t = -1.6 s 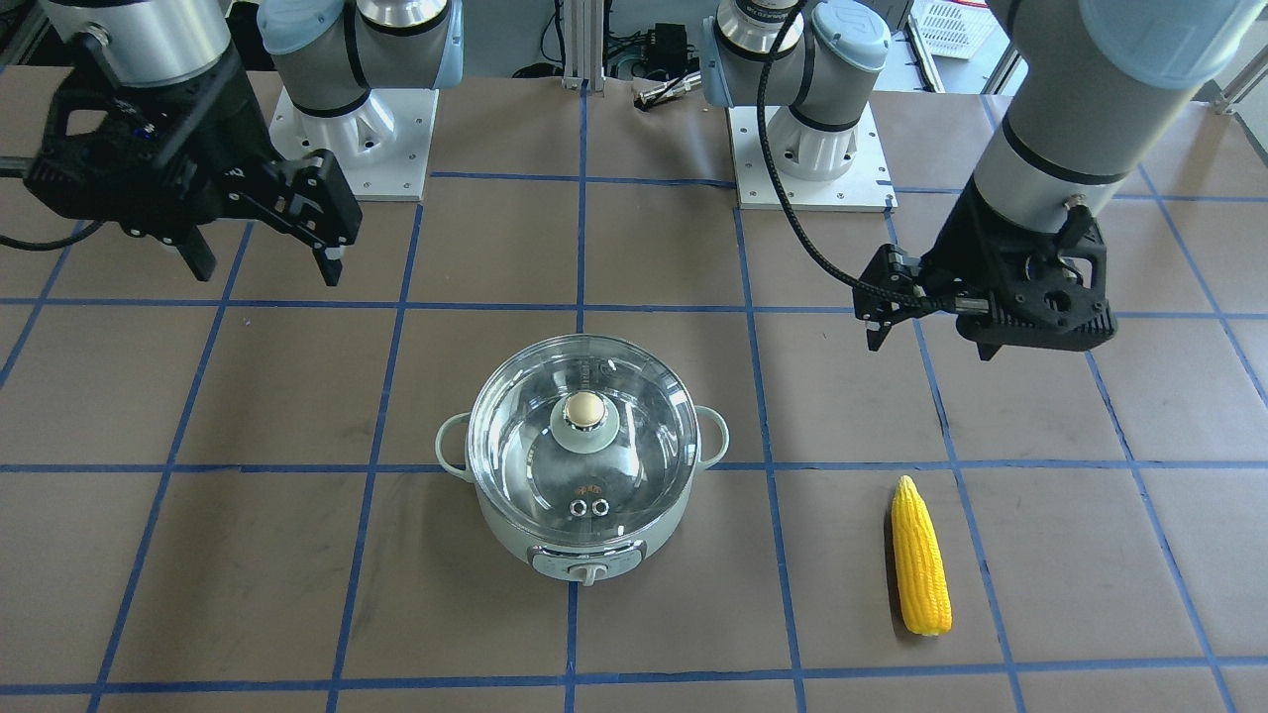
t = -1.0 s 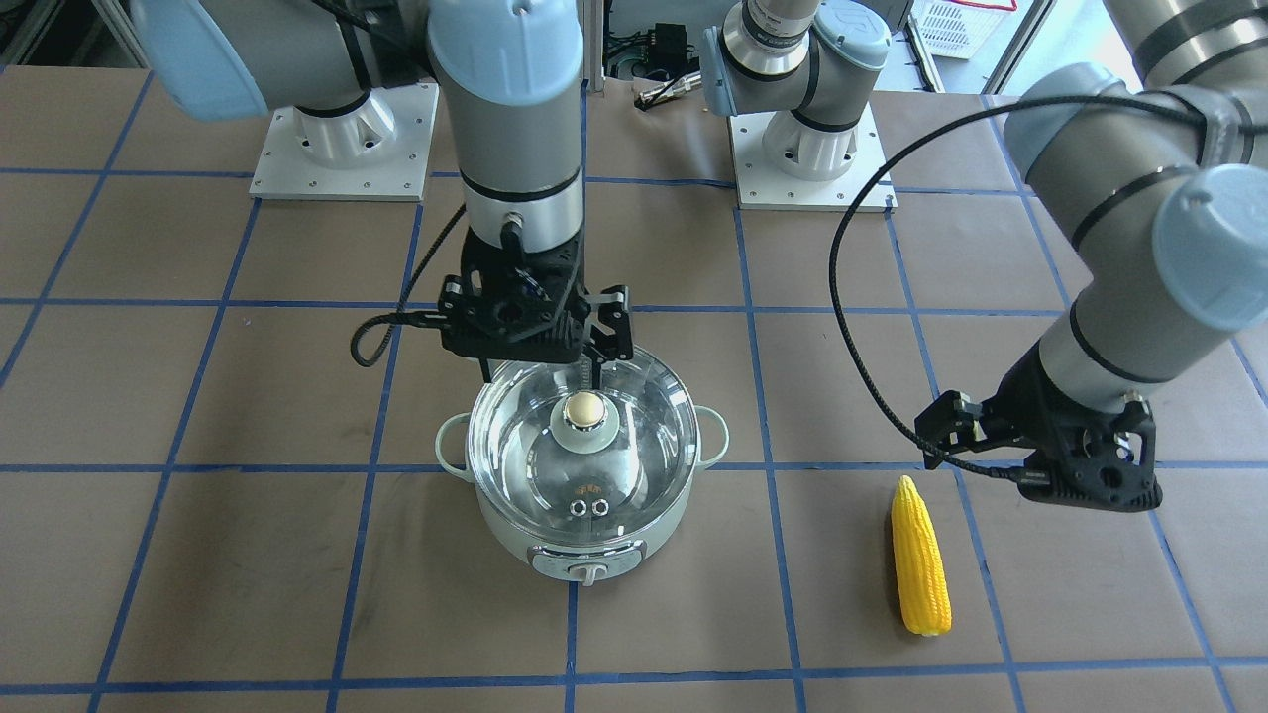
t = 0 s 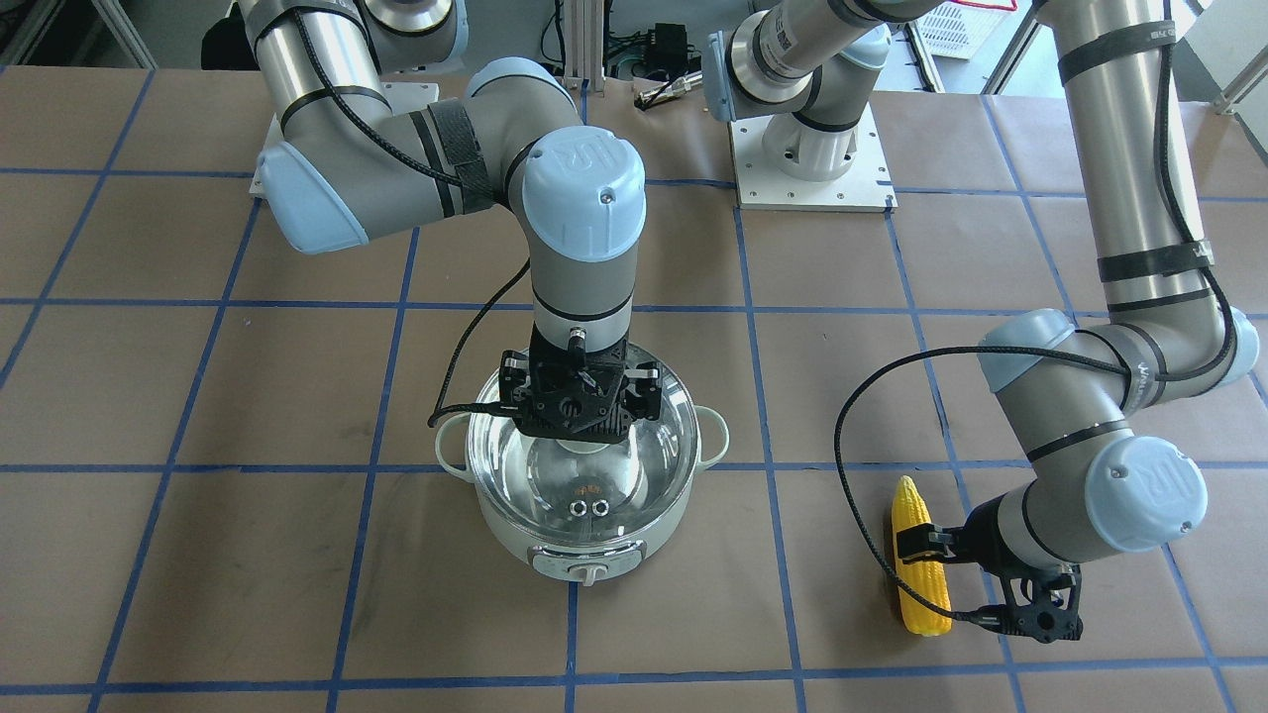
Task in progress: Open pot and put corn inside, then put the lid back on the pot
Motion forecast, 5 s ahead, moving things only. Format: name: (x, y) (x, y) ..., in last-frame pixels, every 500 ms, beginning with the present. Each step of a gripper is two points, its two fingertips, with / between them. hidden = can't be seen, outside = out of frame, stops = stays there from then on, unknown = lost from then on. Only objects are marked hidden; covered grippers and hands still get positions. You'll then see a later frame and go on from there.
glass pot lid with knob: (583, 424) (583, 424) (583, 424) (509, 424) (407, 422) (286, 416) (165, 410) (94, 404) (95, 401) (97, 397) (173, 392)
yellow corn cob: (919, 558) (927, 557) (936, 555) (943, 537) (907, 514) (787, 488) (667, 461) (595, 448) (591, 454) (587, 460) (584, 461)
robot's left gripper: (982, 562)/(909, 556) (970, 562)/(899, 562) (948, 563)/(913, 564) (964, 553)/(929, 556) (915, 515)/(885, 520) (732, 470)/(700, 472) (624, 433)/(592, 433) (607, 443)/(578, 443) (606, 455)/(578, 455) (625, 449)/(560, 450) (662, 412)/(579, 409)
robot's right gripper: (615, 440)/(532, 430) (605, 442)/(542, 434) (597, 442)/(552, 436) (579, 422)/(528, 419) (377, 407)/(318, 403) (144, 399)/(79, 398) (80, 395)/(17, 396) (79, 392)/(16, 392) (82, 386)/(19, 386) (84, 384)/(22, 384) (101, 378)/(37, 378)

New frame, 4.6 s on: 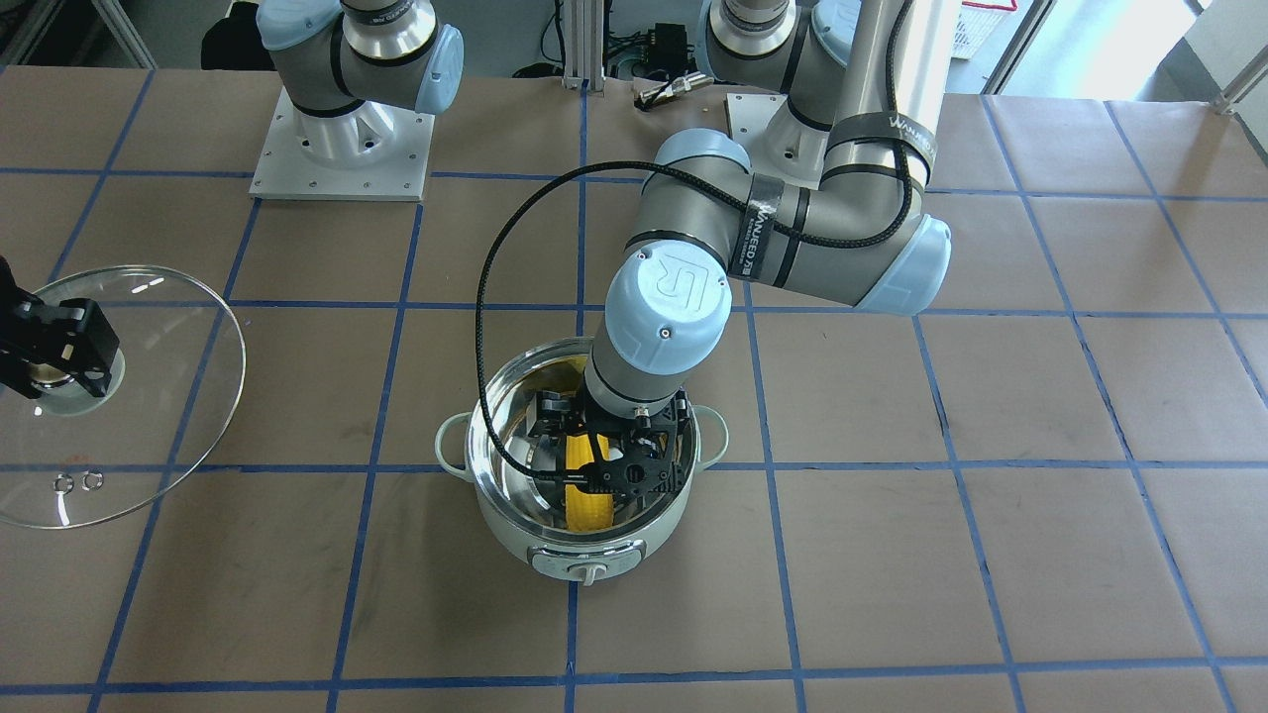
glass pot lid with knob: (97, 396) (203, 390) (308, 385) (404, 396) (501, 406) (586, 416) stops
robot's left gripper: (635, 439)/(559, 440) (684, 406)/(598, 400) (880, 388)/(784, 389) (963, 344)/(860, 349) (955, 335)/(853, 342) (950, 331)/(850, 341) (949, 330)/(848, 340) (949, 329)/(848, 339) (951, 324)/(850, 333) (936, 315)/(836, 322) (926, 302)/(827, 306)
robot's right gripper: (84, 383)/(22, 383) (124, 377)/(61, 376) (318, 376)/(259, 372) (520, 391)/(468, 384) (606, 420)/(559, 413) (603, 428)/(557, 420) (598, 431)/(553, 423) (600, 438)/(555, 430) stops

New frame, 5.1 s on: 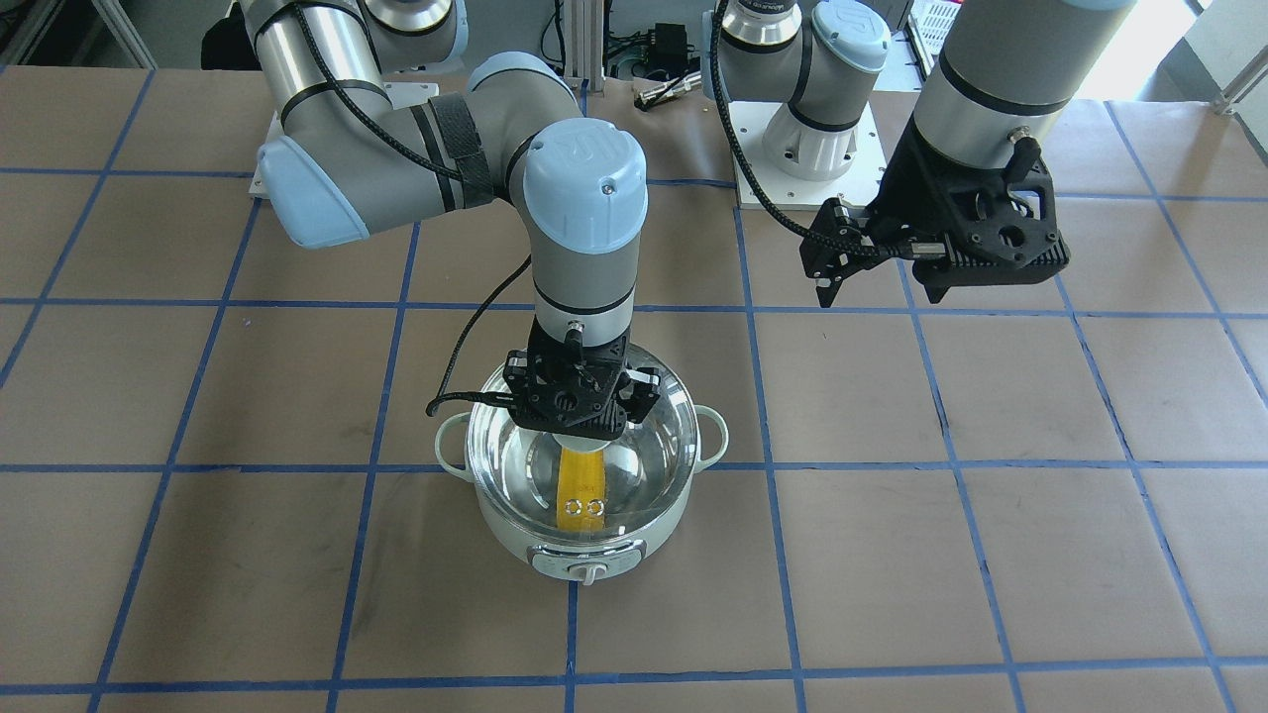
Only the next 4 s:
robot's left gripper: (924, 296)/(826, 301) (911, 271)/(816, 277) stops
robot's right gripper: (599, 441)/(552, 433) (622, 445)/(535, 432) (503, 389)/(399, 385) (340, 269)/(220, 275) stops

